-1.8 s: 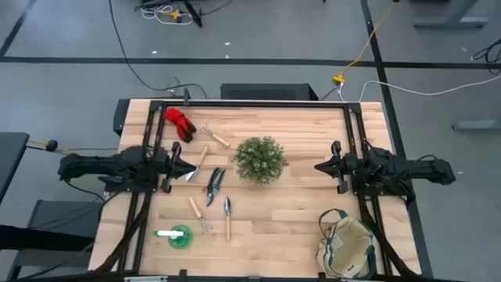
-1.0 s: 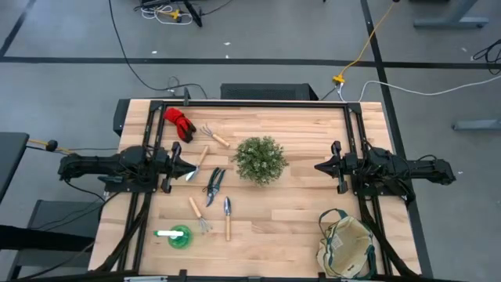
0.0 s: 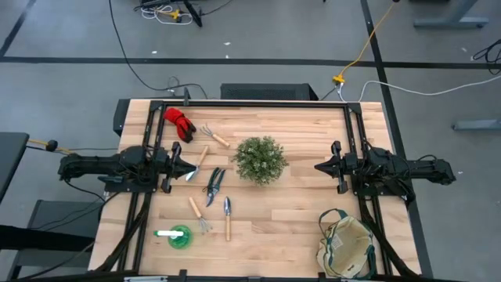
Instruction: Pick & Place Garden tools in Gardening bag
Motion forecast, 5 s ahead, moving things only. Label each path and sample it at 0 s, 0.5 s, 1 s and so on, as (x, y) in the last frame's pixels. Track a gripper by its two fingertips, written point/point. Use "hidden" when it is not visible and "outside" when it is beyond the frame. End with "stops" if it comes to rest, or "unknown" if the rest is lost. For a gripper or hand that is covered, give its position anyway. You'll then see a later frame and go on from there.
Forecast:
robot's left gripper: (197, 168)/(196, 170) (197, 168)/(196, 170) (197, 168)/(196, 170) (197, 168)/(196, 170) (196, 168)/(196, 170) (196, 169)/(196, 171) (190, 174)/(189, 176) (192, 162)/(192, 164) (194, 174)/(193, 175) (183, 201)/(182, 203) (172, 214)/(171, 216)

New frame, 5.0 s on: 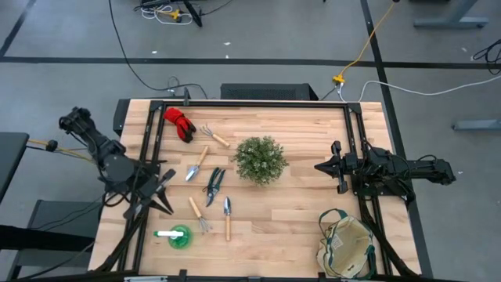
robot's left gripper: (172, 214)/(171, 216) (161, 217)/(160, 219) (154, 229)/(151, 231) (163, 222)/(152, 234) (163, 222)/(151, 236) (160, 220)/(150, 235) (158, 222)/(150, 237) (159, 221)/(153, 238) (165, 222)/(159, 238) stops

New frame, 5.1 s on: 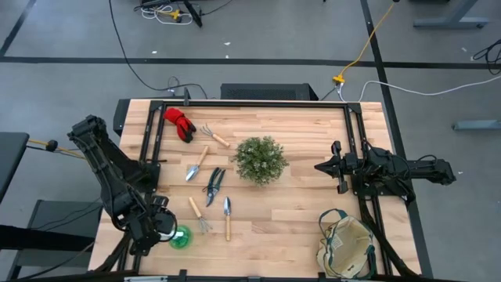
green spray bottle: (177, 236) (177, 236) (177, 236) (176, 238) (176, 240) (172, 243) (172, 243) (180, 239) (193, 232) (202, 225) (211, 217)
robot's left gripper: (163, 225)/(157, 242) (165, 227)/(159, 243) (164, 230)/(160, 240) (163, 232)/(160, 238) (162, 233)/(161, 237) (160, 234)/(159, 238) (156, 234)/(154, 238) (165, 228)/(163, 232) (177, 219)/(175, 224) (188, 212)/(186, 216) (193, 205)/(192, 209)

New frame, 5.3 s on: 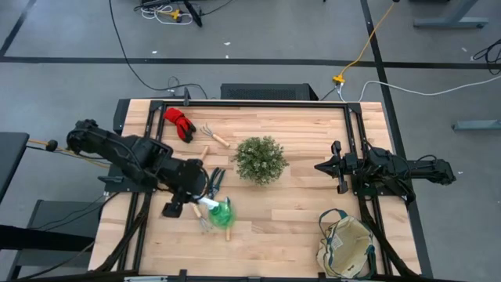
green spray bottle: (218, 212) (232, 212) (247, 215) (258, 208) (266, 199) (269, 199) stops
robot's left gripper: (200, 199)/(198, 203) (211, 196)/(209, 200) (227, 201)/(226, 205) (244, 195)/(243, 200) (248, 187)/(247, 192) (251, 189)/(251, 193) stops
robot's right gripper: (315, 168)/(315, 167) (315, 168)/(315, 167) (315, 168)/(315, 167) (315, 168)/(315, 167) (315, 168)/(315, 167) (315, 168)/(315, 167) (314, 162)/(314, 162) (315, 162)/(315, 161) (320, 156)/(320, 155) (323, 151)/(323, 151) (329, 141)/(329, 141)

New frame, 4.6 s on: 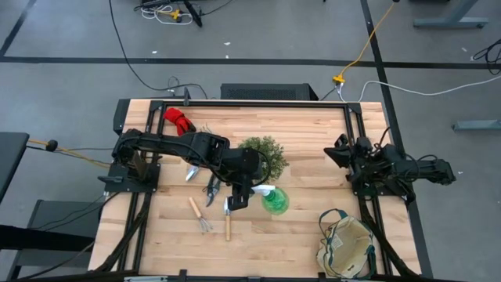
robot's right gripper: (325, 150)/(325, 150) (328, 139)/(328, 139) (320, 131)/(320, 131) (316, 119)/(316, 119) (311, 129)/(311, 129) (306, 138)/(305, 136) (307, 140)/(303, 129) (309, 133)/(308, 121) (295, 144)/(295, 133) (280, 165)/(279, 154) (270, 179)/(267, 167)

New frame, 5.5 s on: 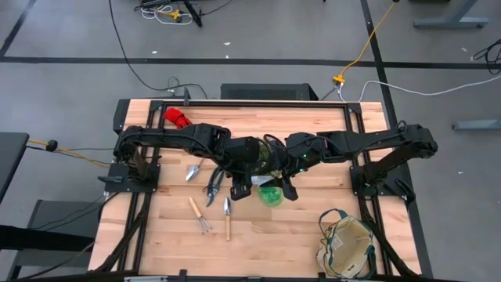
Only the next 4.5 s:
robot's right gripper: (261, 186)/(259, 175) (260, 185)/(259, 174) (259, 185)/(257, 175) (259, 185)/(257, 175) (268, 176)/(267, 166) (272, 173)/(271, 160) (262, 183)/(260, 170) (259, 185)/(256, 173) (258, 185)/(256, 176) (257, 182)/(256, 179)

